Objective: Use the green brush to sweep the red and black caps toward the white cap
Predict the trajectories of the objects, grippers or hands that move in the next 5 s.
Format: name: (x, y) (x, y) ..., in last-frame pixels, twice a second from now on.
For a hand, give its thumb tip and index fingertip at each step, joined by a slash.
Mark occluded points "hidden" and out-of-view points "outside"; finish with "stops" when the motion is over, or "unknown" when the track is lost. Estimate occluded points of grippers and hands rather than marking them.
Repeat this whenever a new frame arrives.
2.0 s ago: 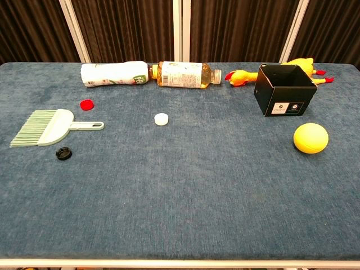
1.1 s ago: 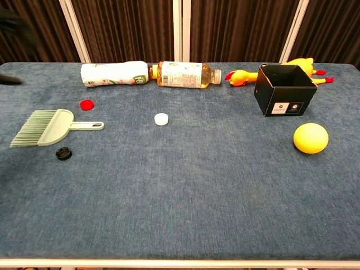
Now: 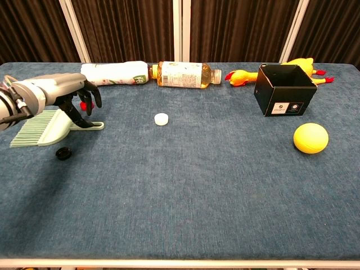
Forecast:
green hand brush: (53, 128) (53, 128) (53, 128) (53, 128) (52, 129) (54, 133) (60, 100) (68, 86) (89, 100) (111, 106) (138, 109)
red bottle cap: (87, 105) (87, 105) (87, 105) (87, 105) (87, 105) (87, 105) (87, 105) (87, 105) hidden (96, 107) (96, 108)
five-fingered robot hand: (92, 125)/(100, 106) (89, 126)/(98, 105) (89, 129)/(94, 114) (86, 133)/(90, 118) (87, 133)/(90, 120) (88, 127)/(90, 118) (91, 91)/(93, 78) (91, 73)/(93, 63) (114, 87)/(116, 76) (134, 93)/(138, 82) (163, 96)/(168, 85)

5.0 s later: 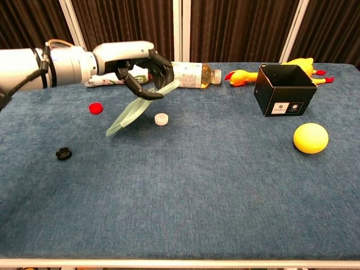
green hand brush: (138, 109) (103, 89) (101, 106) (136, 106) (136, 95) (80, 91) (52, 119) (69, 129) (98, 111) (125, 89) (97, 113)
red bottle cap: (96, 108) (96, 108) (97, 108) hidden (148, 119) stops
black bottle cap: (64, 154) (64, 154) (64, 154) (64, 154) (64, 154) (64, 154) (64, 154) hidden (96, 139) (100, 138) (100, 138)
five-fingered robot hand: (163, 96)/(168, 85) (125, 76)/(130, 64) (126, 94)/(129, 83) (162, 93)/(166, 81) (160, 77)/(163, 64) (98, 66)/(98, 54) (73, 90)/(71, 79) (89, 100)/(86, 89) (122, 86)/(119, 75) (151, 63)/(147, 52) (120, 88)/(116, 75)

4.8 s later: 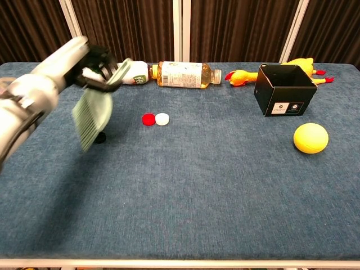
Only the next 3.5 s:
green hand brush: (96, 109) (97, 120) (126, 110) (154, 102) (107, 114) (73, 132) (64, 150) (64, 150)
black bottle cap: (100, 138) hidden hidden hidden hidden (142, 122) stops
five-fingered robot hand: (120, 83)/(116, 71) (120, 94)/(116, 82) (149, 84)/(145, 72) (178, 77)/(174, 66) (137, 101)/(138, 87) (103, 128)/(115, 104) (88, 147)/(111, 109) outside

